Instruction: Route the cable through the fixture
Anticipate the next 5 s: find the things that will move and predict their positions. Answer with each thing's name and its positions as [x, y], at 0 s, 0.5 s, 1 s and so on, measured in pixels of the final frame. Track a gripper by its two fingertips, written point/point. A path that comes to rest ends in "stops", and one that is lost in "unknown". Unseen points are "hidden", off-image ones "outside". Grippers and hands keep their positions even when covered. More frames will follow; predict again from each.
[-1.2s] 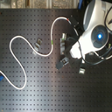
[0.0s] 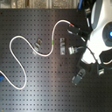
robot's right gripper: [87, 45]/[88, 44] [87, 45]/[88, 44] [87, 45]/[87, 44] [87, 45]/[87, 44] [86, 46]/[85, 45] [85, 53]/[85, 53] [85, 54]/[85, 54] [86, 54]/[85, 54] [83, 53]/[82, 52] [84, 53]/[83, 52] [85, 53]/[85, 52]

